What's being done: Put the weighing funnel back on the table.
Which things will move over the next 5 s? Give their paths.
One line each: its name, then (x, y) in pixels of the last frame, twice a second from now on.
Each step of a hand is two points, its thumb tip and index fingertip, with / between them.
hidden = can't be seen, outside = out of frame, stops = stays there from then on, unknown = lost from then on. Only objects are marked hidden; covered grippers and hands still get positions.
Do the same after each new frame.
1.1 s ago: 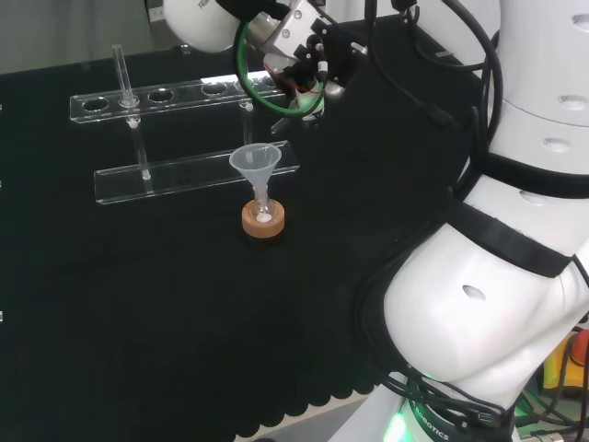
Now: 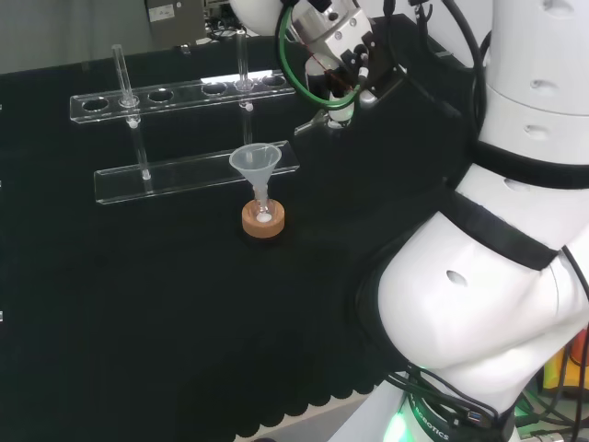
glass weighing funnel: (322, 120) (331, 134) (340, 149) (347, 162) (344, 172) (341, 180) (339, 183) (337, 186) stops
robot hand: (336, 122)/(327, 108) (344, 138)/(336, 123) (353, 153)/(345, 137) (360, 167)/(352, 151) (358, 178)/(349, 161) (355, 186)/(347, 169) (352, 190)/(345, 172) (349, 194)/(342, 176) stops

